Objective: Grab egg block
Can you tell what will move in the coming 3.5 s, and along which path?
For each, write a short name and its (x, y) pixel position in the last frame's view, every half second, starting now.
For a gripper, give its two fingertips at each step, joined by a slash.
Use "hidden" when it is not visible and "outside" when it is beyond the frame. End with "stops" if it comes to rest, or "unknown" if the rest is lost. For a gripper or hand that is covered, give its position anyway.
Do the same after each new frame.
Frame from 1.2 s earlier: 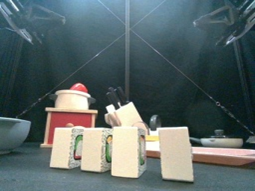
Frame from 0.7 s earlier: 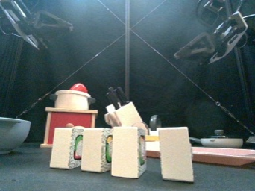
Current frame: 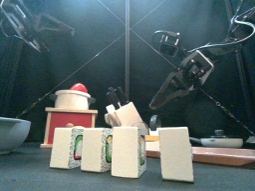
yellow-topped wooden egg sushi block: (151, 143) (151, 143) (151, 143) (151, 143) (151, 143) (150, 134) (147, 111) (144, 93)
robot's left gripper: (73, 34)/(70, 28) (74, 36)/(69, 26) (74, 36)/(70, 27) (74, 37)/(69, 27) (74, 36)/(70, 27) (74, 36)/(69, 27) (72, 39)/(67, 29) (73, 41)/(69, 32)
robot's right gripper: (155, 99)/(152, 102) (154, 119)/(149, 122) (154, 124)/(149, 126) (155, 131)/(151, 131) (155, 133)/(151, 133) (155, 129)/(152, 130) (152, 90)/(149, 94) (150, 80)/(147, 86)

